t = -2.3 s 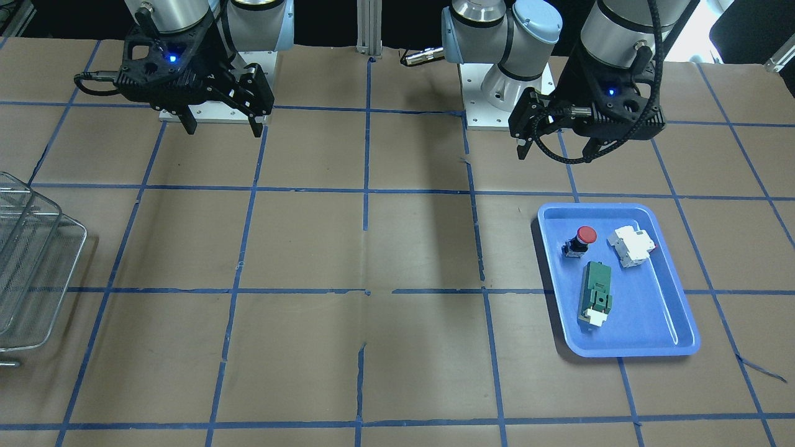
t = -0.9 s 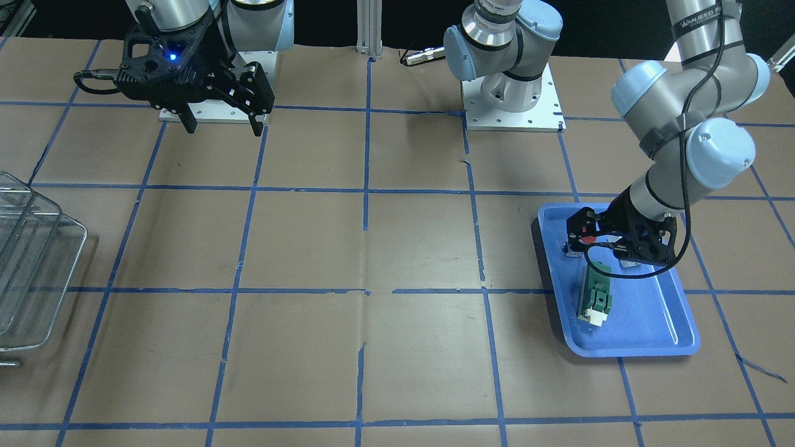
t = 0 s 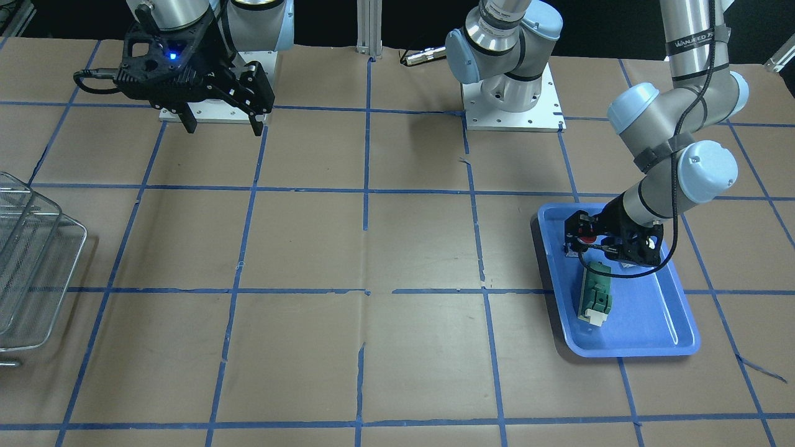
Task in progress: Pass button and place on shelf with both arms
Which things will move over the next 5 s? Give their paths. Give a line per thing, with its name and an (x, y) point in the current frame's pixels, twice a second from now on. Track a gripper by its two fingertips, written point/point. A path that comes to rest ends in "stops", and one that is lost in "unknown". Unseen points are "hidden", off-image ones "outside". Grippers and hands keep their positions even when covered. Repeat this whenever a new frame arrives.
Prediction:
red-capped push button: (579, 242) (564, 229) (549, 216) (506, 193) (428, 160) (391, 152) (368, 146) (359, 140) (342, 126) (335, 119) (331, 114)
robot's left gripper: (602, 246)/(566, 239) (587, 244)/(569, 240) (582, 234)/(566, 230) (517, 194)/(503, 187) (429, 161)/(421, 150) (382, 147)/(376, 133) (371, 154)/(367, 137) (363, 147)/(363, 128) (346, 135)/(344, 116) (337, 128)/(336, 108) (334, 122)/(332, 102)
robot's right gripper: (257, 133)/(197, 130) (259, 133)/(198, 131) (259, 134)/(199, 131) (260, 133)/(200, 130) (259, 133)/(198, 131) (245, 135)/(185, 132) (223, 126)/(174, 128) (232, 111)/(204, 126) (255, 106)/(243, 126) (261, 96)/(253, 125) (270, 84)/(264, 119)

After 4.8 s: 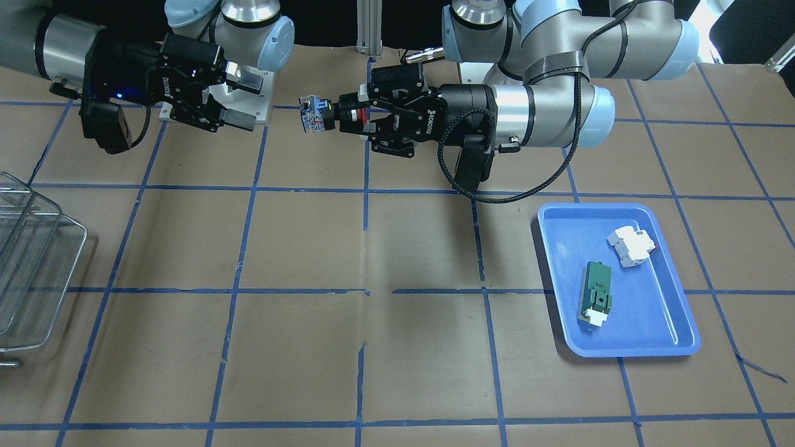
red-capped push button: (332, 114) (331, 113) (331, 112) (330, 112) (330, 112) (330, 112) (330, 112) (330, 113) (307, 118) (234, 145) (127, 186)
robot's left gripper: (335, 123)/(333, 103) (334, 122)/(332, 101) (334, 121)/(332, 100) (334, 121)/(331, 100) (334, 121)/(332, 100) (334, 121)/(331, 99) (334, 120)/(331, 99) (336, 124)/(333, 96) (349, 133)/(344, 83) (420, 180)/(403, 147) (511, 208)/(473, 195)
robot's right gripper: (264, 89)/(257, 123) (277, 83)/(272, 118) (282, 88)/(281, 124) (287, 96)/(288, 131) (297, 92)/(299, 129) (317, 94)/(319, 131) (327, 103)/(327, 122) (325, 103)/(326, 121) (316, 105)/(316, 123) (231, 135)/(219, 150) (120, 183)/(95, 189)

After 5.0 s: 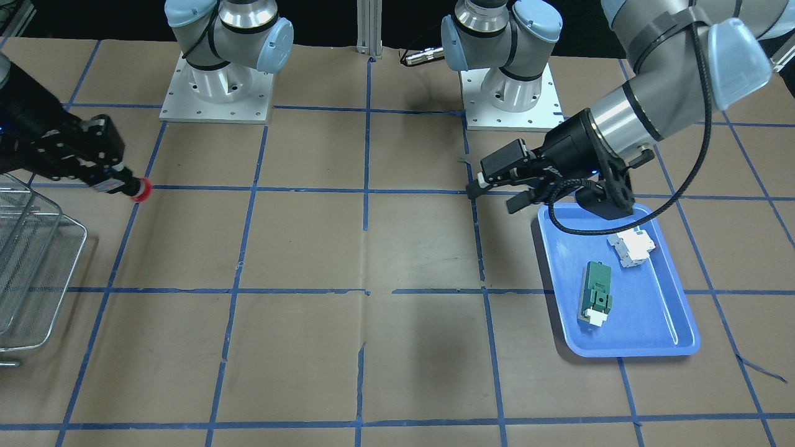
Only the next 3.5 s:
robot's left gripper: (503, 208)/(467, 194) (574, 195)/(517, 192) (586, 175)/(525, 175) (579, 171)/(519, 168) stops
robot's right gripper: (130, 179)/(106, 186) (5, 212)/outside outside outside outside (45, 176)/outside (178, 147)/(108, 151) (218, 146)/(152, 144)

